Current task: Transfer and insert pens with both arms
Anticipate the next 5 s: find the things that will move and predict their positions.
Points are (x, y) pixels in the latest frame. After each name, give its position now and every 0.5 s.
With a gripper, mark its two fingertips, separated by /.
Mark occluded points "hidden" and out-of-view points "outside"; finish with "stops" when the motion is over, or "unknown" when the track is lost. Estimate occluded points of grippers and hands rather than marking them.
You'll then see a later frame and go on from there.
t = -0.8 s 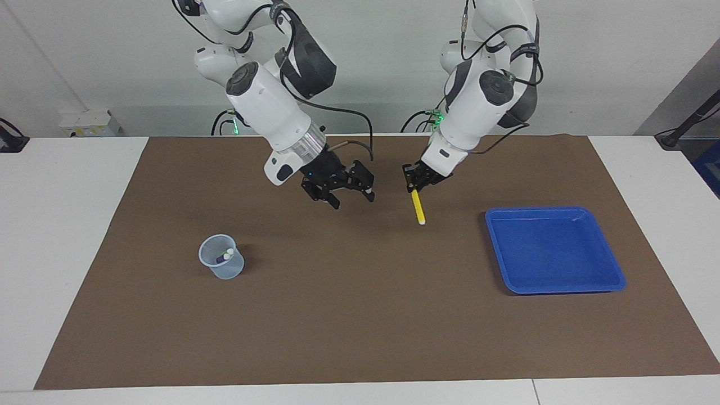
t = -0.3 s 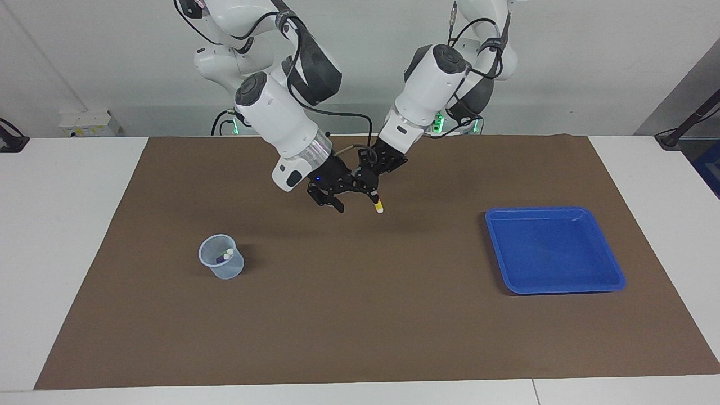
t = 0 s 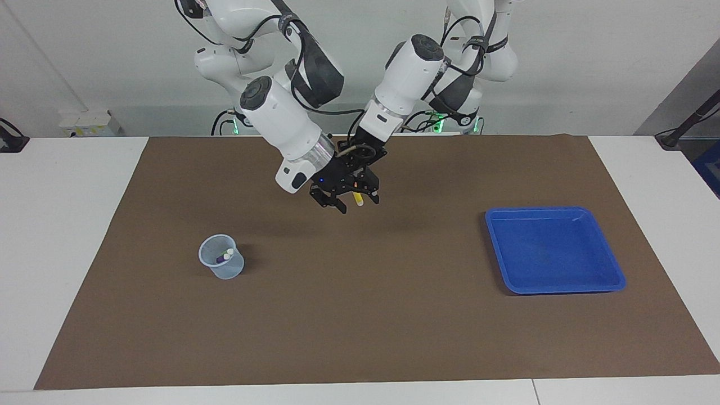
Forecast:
yellow pen: (354, 189) (352, 189) (351, 190) (350, 190) (348, 192) (333, 218) (269, 241) (216, 252) stops
robot's left gripper: (343, 174)/(349, 174) (341, 175)/(346, 175) (341, 177)/(346, 177) (340, 177)/(346, 177) (339, 171)/(366, 171) (396, 160)/(424, 158) (492, 171)/(521, 163) (532, 153)/(563, 144) (546, 149)/(580, 139) (544, 153)/(579, 146) (544, 155)/(579, 148)
robot's right gripper: (346, 210)/(376, 201) (350, 210)/(369, 204) (355, 208)/(363, 205) (353, 209)/(360, 206) (352, 209)/(358, 206) (341, 233)/(347, 229) (269, 260)/(276, 255) (222, 269)/(229, 264) stops

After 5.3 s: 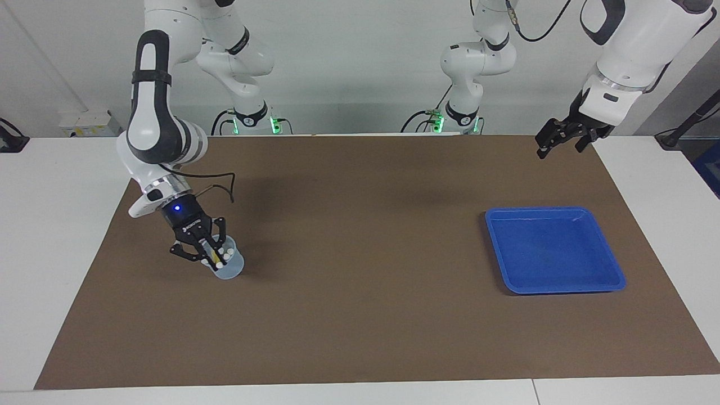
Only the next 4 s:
robot's right gripper: (220, 270)/(226, 265) (216, 270)/(225, 263) (203, 266)/(237, 245) (198, 260)/(235, 237) (180, 246)/(220, 225) (169, 206)/(214, 198) (158, 159)/(203, 159) (146, 143)/(190, 144) (149, 144)/(193, 144)

